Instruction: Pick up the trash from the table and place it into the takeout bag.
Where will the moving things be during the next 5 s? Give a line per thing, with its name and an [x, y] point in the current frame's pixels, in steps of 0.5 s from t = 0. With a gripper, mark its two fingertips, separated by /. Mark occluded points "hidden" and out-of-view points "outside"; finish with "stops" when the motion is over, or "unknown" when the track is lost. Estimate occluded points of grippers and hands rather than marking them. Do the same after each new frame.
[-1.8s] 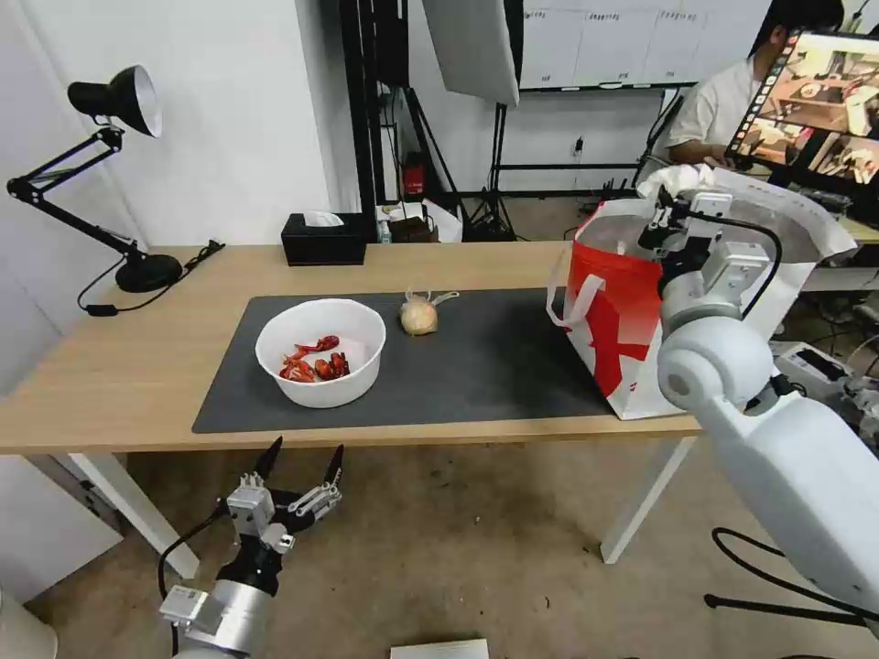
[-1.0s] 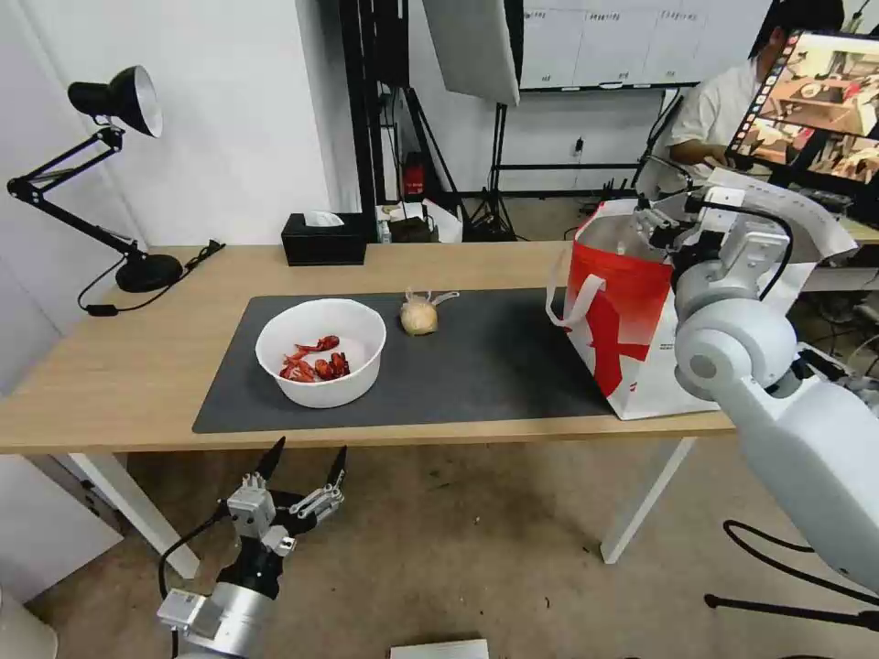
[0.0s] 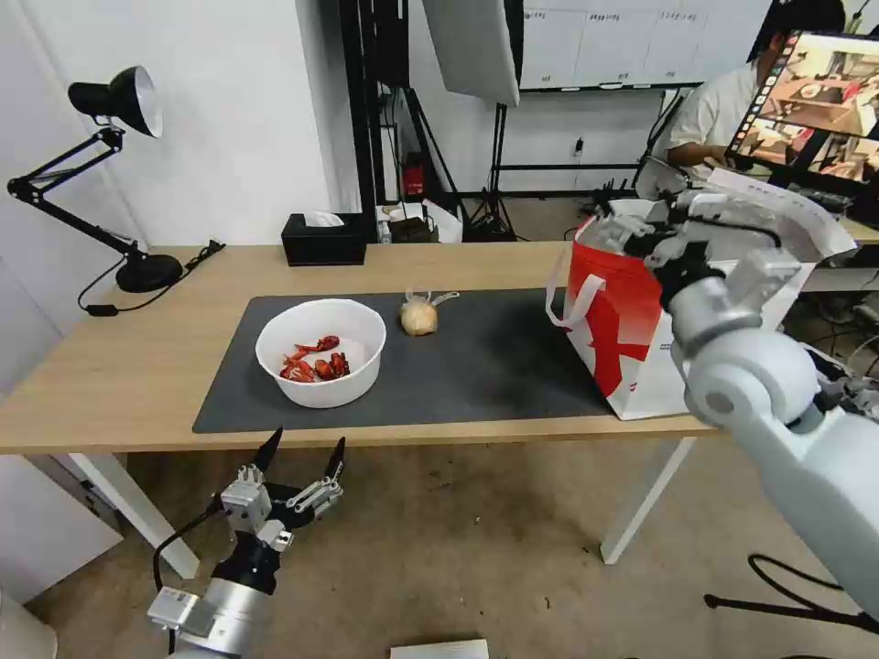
robot's left gripper: [278, 433]/[343, 441] [280, 432]/[346, 440] [281, 435]/[347, 444] [287, 449]/[352, 459] [287, 458]/[351, 468] [289, 459]/[353, 469] [290, 459]/[354, 470] [291, 460]/[355, 471] [290, 460]/[354, 470] [278, 459]/[343, 469] [269, 465]/[334, 472]
robot's right gripper: [657, 196]/[590, 198] [589, 248]/[528, 262] [563, 328]/[503, 349] [567, 414]/[509, 436] [566, 460]/[507, 478] [573, 463]/[513, 479] [574, 462]/[514, 478] [572, 455]/[511, 471] [553, 353]/[494, 373] [516, 285]/[459, 306] [460, 250]/[410, 262]

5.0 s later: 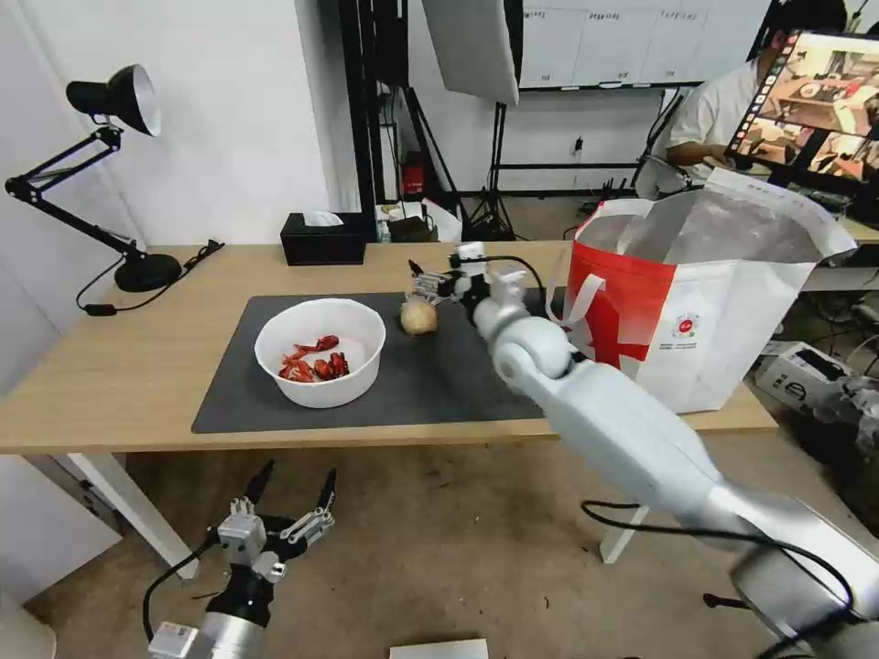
small knotted beige plastic bag: [419, 316] [419, 316] [419, 316] [418, 311] [427, 302] [480, 265] [560, 211] [627, 182] [653, 197] [651, 211] hidden
robot's left gripper: [269, 465]/[334, 472] [260, 467]/[326, 473] [259, 467]/[325, 473] [258, 469]/[324, 474] [256, 468]/[323, 473] [251, 464]/[319, 469] [253, 464]/[320, 469] stops
robot's right gripper: [460, 250]/[410, 262] [435, 277]/[391, 290] [441, 297]/[398, 312] [437, 312]/[400, 324] [434, 312]/[419, 317] [457, 265]/[453, 267] [541, 201]/[536, 202] [648, 182]/[643, 183] [671, 200]/[628, 207] [694, 197]/[615, 210] [690, 203]/[612, 215]

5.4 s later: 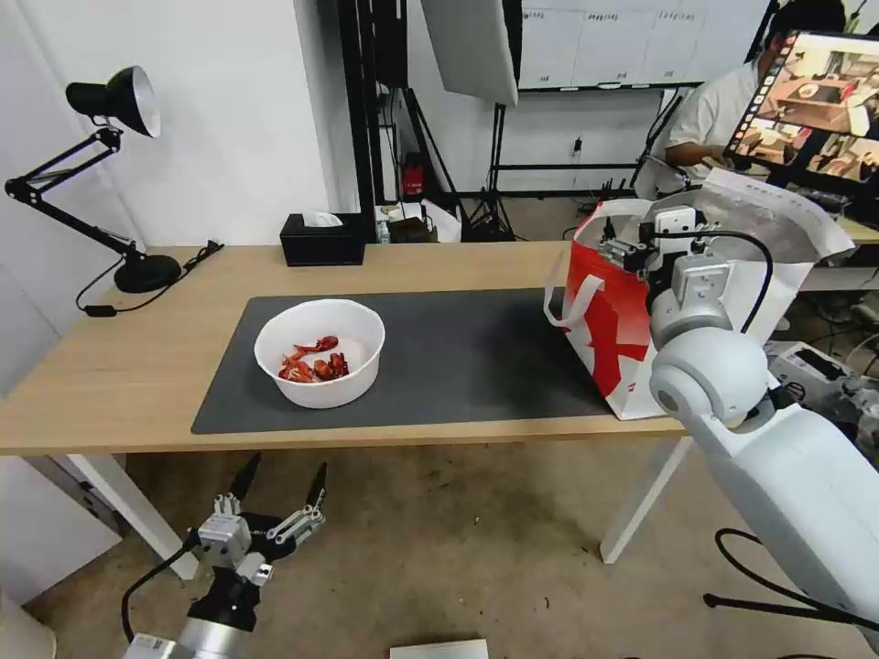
robot's left gripper: [256, 458]/[325, 466] [259, 457]/[327, 465] [267, 460]/[334, 468] [270, 468]/[337, 477] [272, 466]/[339, 475] [267, 466]/[335, 474] [268, 467]/[335, 475] [229, 402]/[295, 403] [223, 345]/[279, 337] [208, 356]/[262, 346] [215, 349]/[263, 332]
robot's right gripper: [688, 207]/[610, 219] [641, 209]/[567, 218] [575, 312]/[513, 331] [586, 420]/[525, 436] [605, 465]/[542, 473] stops

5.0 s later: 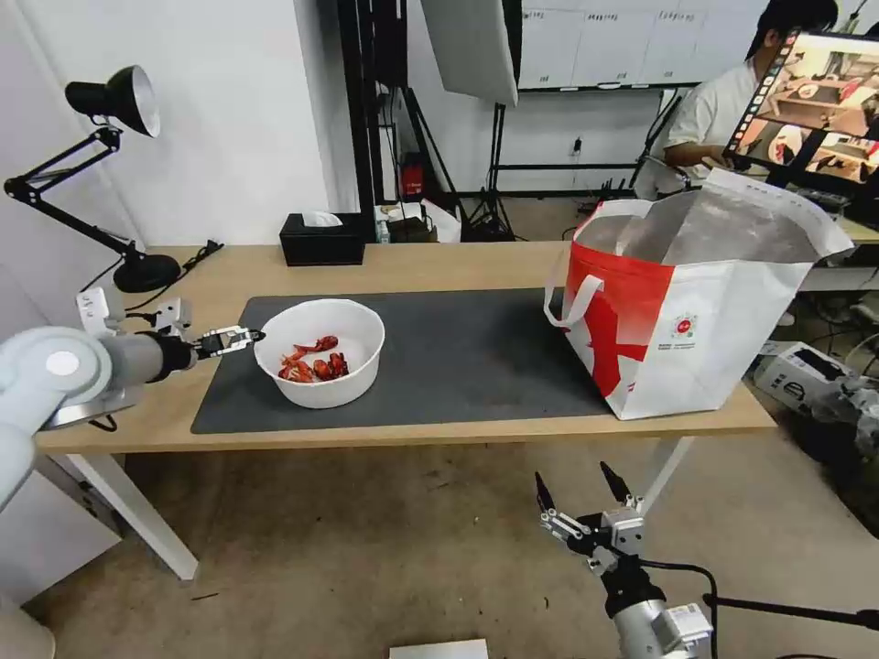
white bowl with crayfish shells: [320, 353] [320, 353] [320, 353] [320, 353] [329, 327] [344, 284] [400, 234] [516, 175] [615, 156] [677, 174] [691, 205]
robot's left gripper: [215, 349]/[263, 332] [237, 349]/[283, 332] [248, 352]/[292, 338] [261, 348]/[278, 343] [270, 342]/[271, 342] [281, 275]/[282, 275] [334, 219]/[334, 219] [447, 143]/[447, 143] [566, 136]/[566, 136] [610, 138]/[610, 138] [627, 163]/[628, 163]

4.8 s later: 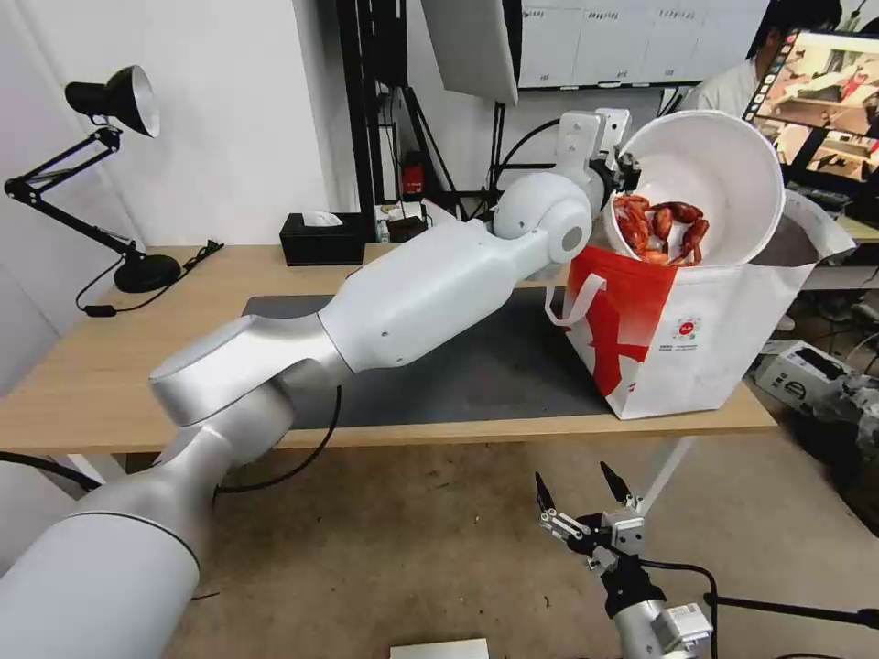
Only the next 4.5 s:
white bowl with crayfish shells: [692, 194] [688, 222] hidden hidden hidden hidden hidden hidden hidden hidden
robot's left gripper: [628, 154]/[628, 154] [629, 183]/[637, 184] [614, 201]/[663, 204] [521, 175]/[589, 178] [399, 170]/[466, 189] [294, 262]/[360, 278] [241, 366]/[307, 369] [206, 437]/[274, 429] [208, 454]/[276, 446] unknown

